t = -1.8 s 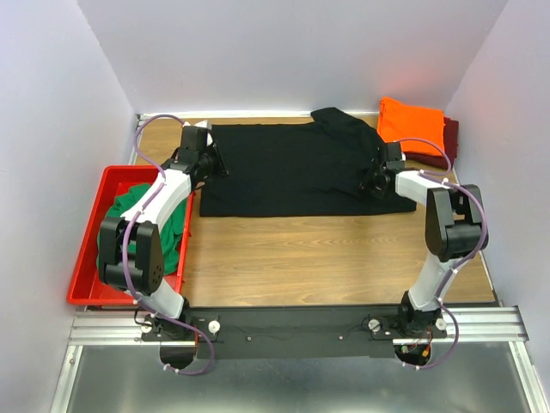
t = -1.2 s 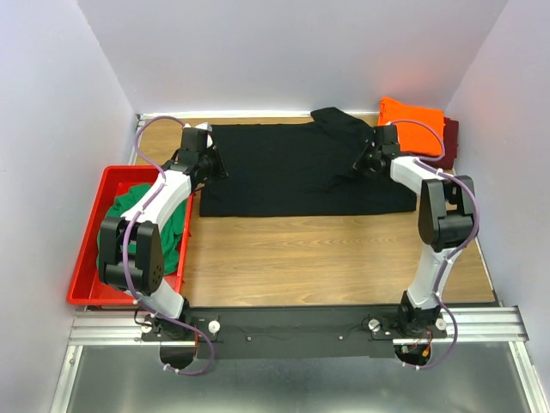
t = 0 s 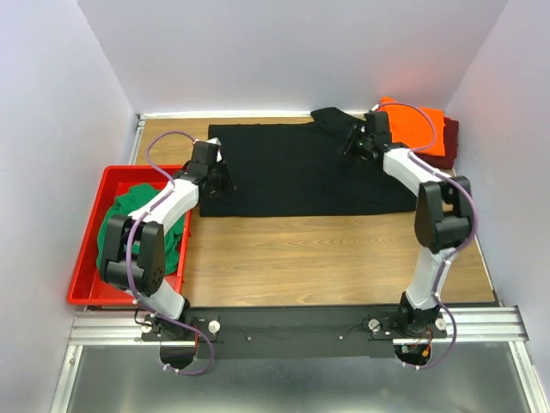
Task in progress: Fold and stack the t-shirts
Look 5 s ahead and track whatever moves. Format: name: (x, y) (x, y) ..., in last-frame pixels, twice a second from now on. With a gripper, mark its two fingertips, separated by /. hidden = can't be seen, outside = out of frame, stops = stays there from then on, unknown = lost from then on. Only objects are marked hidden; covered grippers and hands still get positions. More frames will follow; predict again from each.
black t-shirt: (305, 168) (305, 168) (307, 176) (309, 194) (309, 194) (309, 194) (311, 197) (307, 200) (305, 205) stops
robot's left gripper: (231, 191)/(237, 189) (231, 203)/(236, 200) (229, 208)/(234, 205) (228, 235)/(234, 232) (228, 235)/(233, 231) (233, 225)/(238, 222) (234, 230)/(239, 226) (226, 247)/(232, 243) (230, 177)/(236, 174) (216, 141)/(222, 138) (211, 150)/(217, 147)
robot's right gripper: (338, 153)/(349, 157) (359, 181)/(369, 187) (368, 200)/(377, 208) (376, 226)/(384, 234) (381, 228)/(389, 237) (390, 222)/(399, 231) (393, 227)/(401, 239) (384, 232)/(391, 243) (388, 190)/(398, 201) (369, 149)/(379, 155) (364, 141)/(375, 147)

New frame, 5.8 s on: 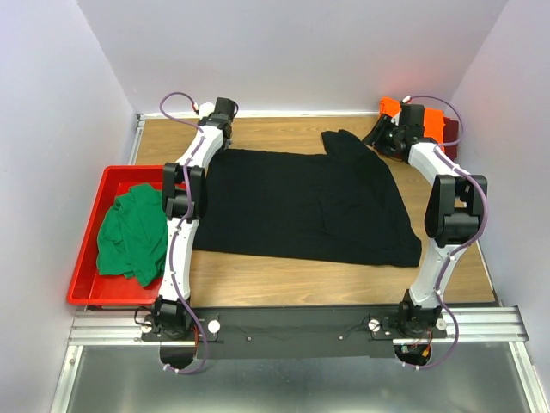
black t-shirt: (305, 205) (305, 205) (305, 204) (305, 204) (306, 202) (307, 198) (308, 199) (309, 205) (311, 212) stops
robot's left gripper: (214, 151)/(214, 151) (214, 150)/(214, 150) (215, 145)/(215, 145) (215, 147)/(215, 147) (215, 147)/(215, 147) (215, 145)/(215, 145) (215, 144)/(215, 144) (212, 152)/(212, 152) (210, 169)/(210, 169) (211, 180)/(211, 180) (212, 189)/(212, 189)
robot's right gripper: (362, 141)/(373, 147) (362, 136)/(373, 141) (352, 139)/(363, 141) (357, 145)/(369, 146) (360, 145)/(360, 145) (370, 125)/(370, 125) (375, 137)/(375, 137) (383, 154)/(383, 154) (388, 172)/(388, 172) (385, 192)/(385, 192) (383, 206)/(383, 206)

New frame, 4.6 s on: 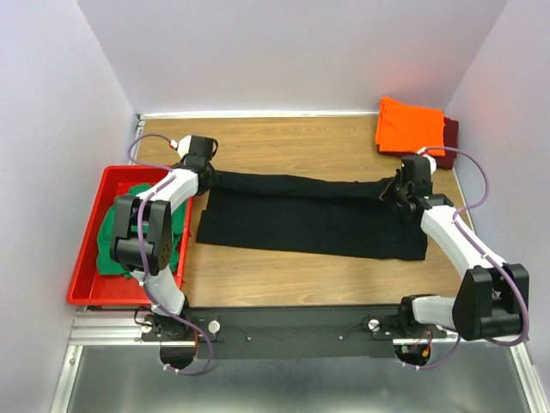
robot's left gripper: (212, 182)/(212, 182) (212, 190)/(212, 190) (211, 189)/(211, 189) (210, 194)/(213, 191) (215, 182)/(226, 176) (229, 175)/(240, 172) (234, 178)/(244, 176) (238, 190)/(248, 186) (237, 190)/(246, 185) (231, 188)/(240, 183) (229, 187)/(238, 181)
robot's right gripper: (385, 195)/(385, 195) (383, 207)/(383, 207) (384, 206)/(384, 206) (381, 210)/(388, 215) (377, 199)/(389, 206) (373, 185)/(384, 190) (383, 191)/(394, 197) (387, 177)/(398, 182) (392, 182)/(400, 185) (398, 186)/(398, 186) (415, 185)/(415, 185)

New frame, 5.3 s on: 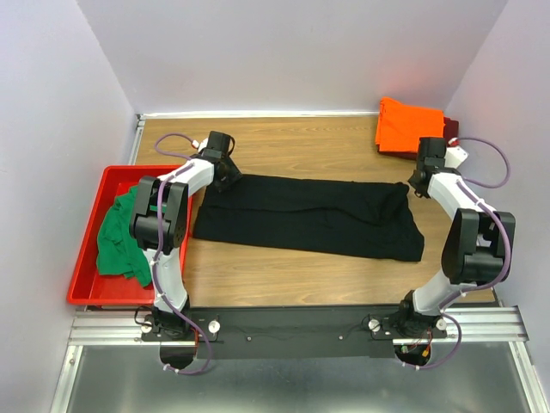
robot's right gripper: (418, 184)/(426, 190) (408, 183)/(416, 190) (400, 178)/(411, 184) (403, 189)/(403, 189) (417, 172)/(417, 172) (416, 176)/(428, 187) (409, 165)/(420, 175) (396, 160)/(406, 167) (394, 167)/(403, 174) (396, 175)/(400, 178) (414, 172)/(414, 172)

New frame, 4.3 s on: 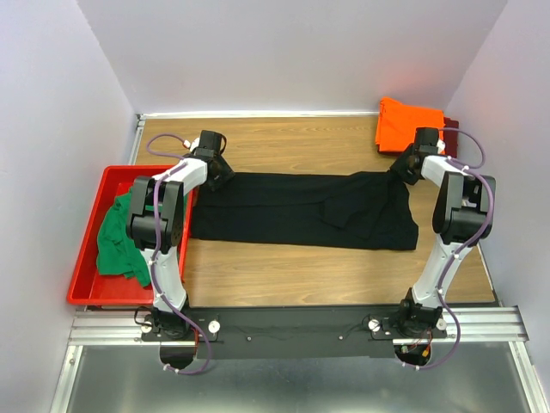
robot's left gripper: (222, 185)/(230, 179) (222, 185)/(230, 179) (221, 185)/(229, 179) (221, 185)/(229, 179) (221, 185)/(229, 179) (224, 175)/(234, 170) (268, 165)/(280, 163) (298, 185)/(310, 186) (310, 204)/(321, 206) (318, 215)/(328, 217) (323, 215)/(329, 217)
robot's right gripper: (393, 171)/(402, 179) (405, 180)/(405, 180) (419, 172)/(424, 177) (406, 179)/(413, 186) (374, 182)/(383, 188) (367, 210)/(376, 215) (364, 225)/(373, 230) (362, 228)/(367, 232) (366, 225)/(366, 225) stops

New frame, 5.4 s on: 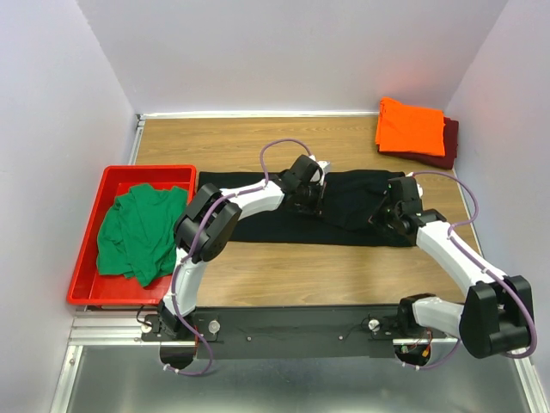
robot's left gripper: (326, 216)/(326, 216) (325, 217)/(325, 217) (322, 214)/(322, 214) (318, 217)/(318, 217) (316, 221)/(316, 221) (314, 226)/(314, 226) (314, 226)/(314, 226) (322, 213)/(322, 213) (318, 207)/(318, 207) (271, 195)/(274, 194) (242, 201)/(245, 200)
robot's right gripper: (369, 221)/(369, 221) (373, 216)/(373, 216) (372, 219)/(372, 219) (360, 226)/(360, 226) (368, 232)/(368, 232) (370, 235)/(370, 235) (369, 231)/(369, 231) (366, 216)/(366, 216) (378, 201)/(380, 202) (362, 191)/(370, 195) (355, 205)/(364, 210)

